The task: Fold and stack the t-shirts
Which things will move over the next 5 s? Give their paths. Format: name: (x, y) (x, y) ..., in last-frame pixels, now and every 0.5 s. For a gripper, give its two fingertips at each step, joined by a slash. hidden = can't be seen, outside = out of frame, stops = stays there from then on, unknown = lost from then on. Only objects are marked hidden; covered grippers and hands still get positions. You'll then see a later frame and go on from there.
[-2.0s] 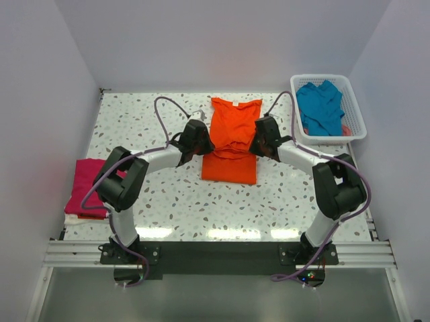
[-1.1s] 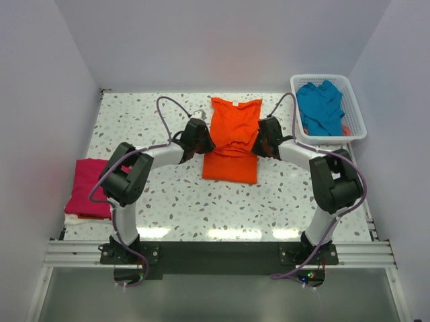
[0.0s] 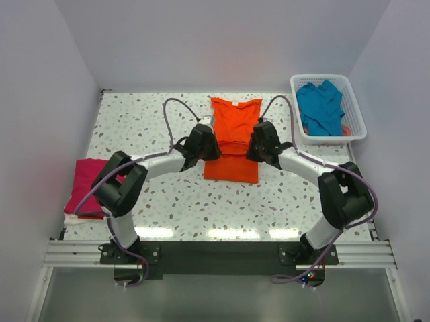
orange t-shirt: (233, 141) (233, 141) (233, 141) (236, 140) (238, 139) (242, 138) (242, 138) (241, 141) (231, 162) (227, 177) (226, 178)
robot's left gripper: (220, 153)/(221, 153) (222, 151)/(224, 151) (213, 137)/(224, 136) (212, 146)/(215, 146) (211, 142)/(215, 142) (206, 134)/(212, 133) (229, 144)/(234, 144) (221, 147)/(227, 147) (205, 172)/(211, 171) (196, 181)/(204, 181) (201, 181)/(209, 181)
robot's right gripper: (247, 155)/(249, 156) (240, 154)/(242, 155) (244, 147)/(246, 147) (244, 145)/(248, 147) (251, 142)/(256, 144) (252, 135)/(260, 138) (259, 138)/(264, 140) (258, 147)/(264, 149) (242, 176)/(249, 177) (252, 170)/(264, 173) (253, 145)/(261, 147)

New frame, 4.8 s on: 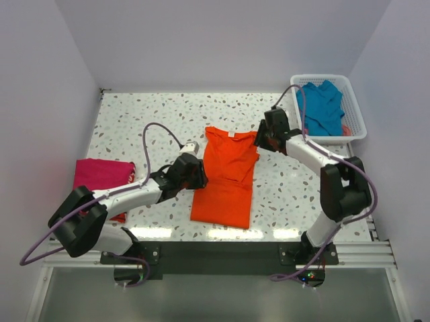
orange t-shirt: (226, 178) (226, 178) (228, 177) (228, 175) (228, 175) (228, 175) (228, 175) (228, 178) (229, 178) (230, 175) (232, 161)
robot's left gripper: (199, 180)/(207, 180) (203, 185)/(210, 185) (205, 186)/(213, 186) (197, 176)/(211, 176) (184, 210)/(197, 210) (187, 219)/(197, 218) (194, 217)/(200, 216) (198, 219)/(198, 219) (200, 221)/(200, 221) (205, 204)/(205, 204) (209, 153)/(209, 153)
robot's right gripper: (255, 143)/(264, 146) (250, 137)/(255, 139) (247, 134)/(251, 135) (244, 129)/(261, 132) (248, 199)/(263, 201) (252, 219)/(262, 223) (247, 219)/(255, 224) (249, 222)/(249, 222) (251, 227)/(251, 227) (254, 205)/(254, 205) (258, 153)/(258, 153)

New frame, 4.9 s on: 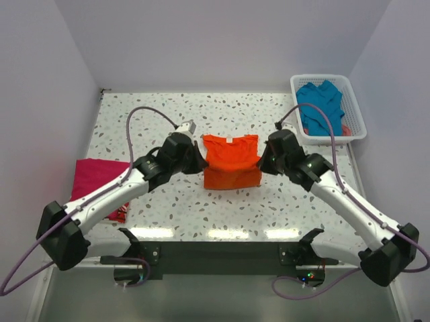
orange t-shirt: (232, 162) (232, 157) (232, 157) (232, 157) (231, 156) (188, 141) (128, 144) (108, 150) (101, 163) (102, 175) (98, 175)
robot's left gripper: (207, 165)/(207, 165) (205, 129)/(214, 126) (198, 136)/(214, 132) (200, 152)/(216, 151) (218, 156)/(219, 156) (167, 137)/(167, 136) (108, 139)/(108, 139) (93, 137)/(93, 137) (84, 155)/(85, 155) (78, 178)/(87, 156) (122, 152)/(138, 136)
robot's right gripper: (258, 164)/(258, 164) (253, 121)/(265, 127) (249, 141)/(263, 144) (246, 150)/(260, 152) (246, 145)/(261, 148) (248, 129)/(265, 132) (243, 134)/(260, 137) (240, 136)/(257, 138) (240, 133)/(257, 134) (240, 137)/(257, 139) (240, 140)/(259, 142)

